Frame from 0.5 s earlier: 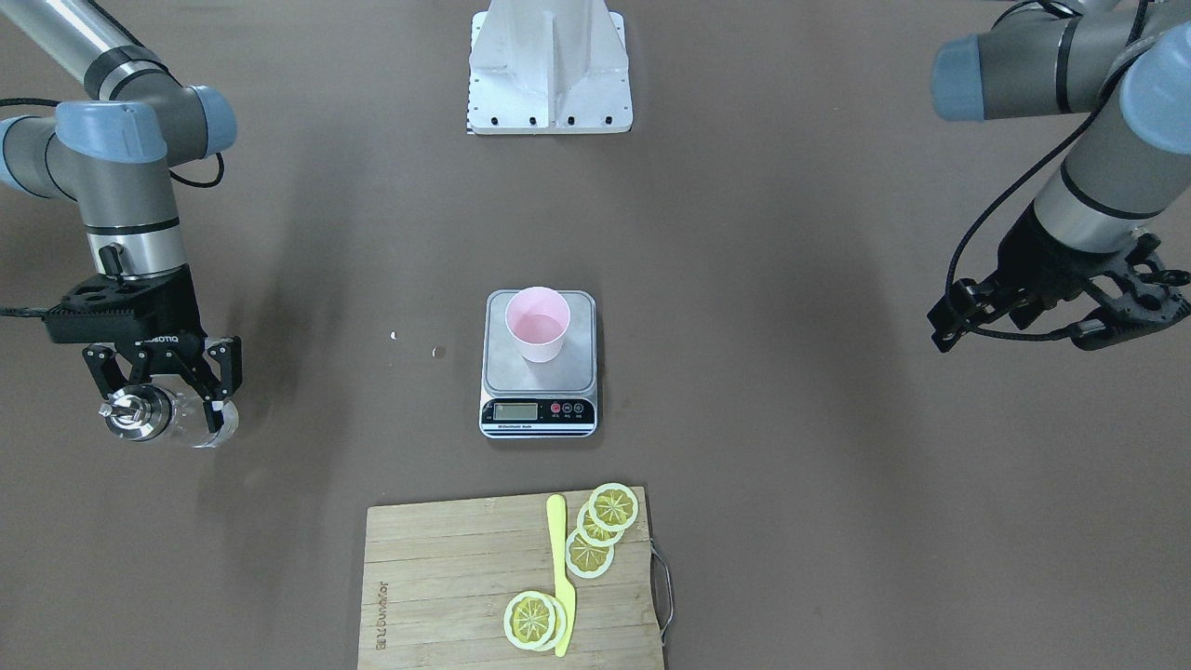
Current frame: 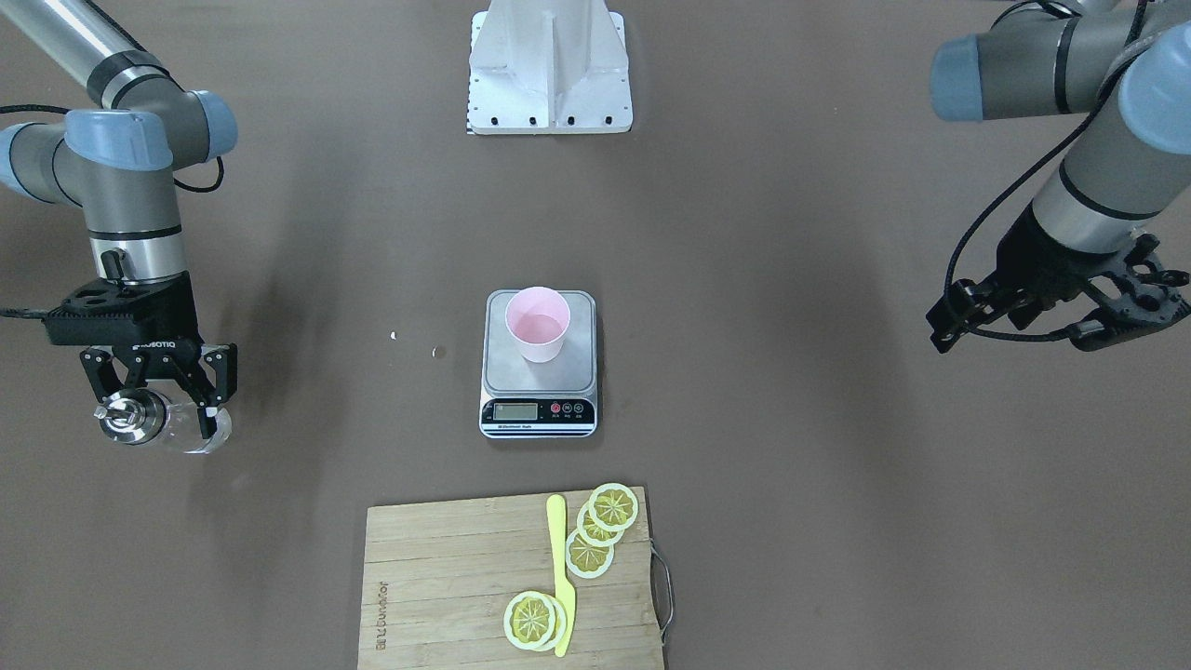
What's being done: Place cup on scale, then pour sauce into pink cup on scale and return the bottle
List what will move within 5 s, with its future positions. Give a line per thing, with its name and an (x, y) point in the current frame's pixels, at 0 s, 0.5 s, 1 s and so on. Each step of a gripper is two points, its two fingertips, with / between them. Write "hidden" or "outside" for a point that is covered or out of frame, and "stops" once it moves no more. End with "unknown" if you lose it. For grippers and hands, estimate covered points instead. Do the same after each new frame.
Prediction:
robot's right gripper: (204, 435)/(146, 436) (214, 437)/(157, 438) (215, 437)/(158, 438) (217, 436)/(160, 437) (217, 436)/(160, 437) (214, 434)/(158, 435) (208, 431)/(152, 431) (217, 421)/(137, 420) (211, 393)/(132, 394) (213, 350)/(135, 354) (188, 274)/(109, 281)

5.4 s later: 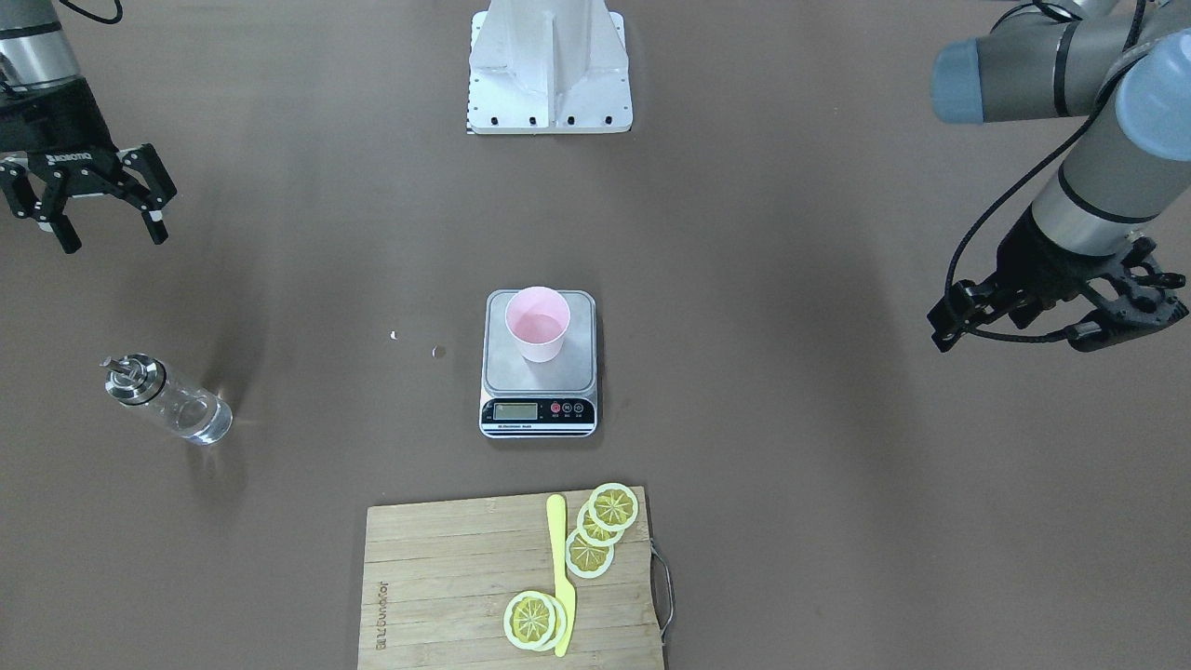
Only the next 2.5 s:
robot's left gripper: (1012, 323)/(941, 343) (1014, 324)/(942, 343) (1132, 336)/(1051, 354) outside outside outside
robot's right gripper: (127, 232)/(44, 241) outside outside outside outside outside

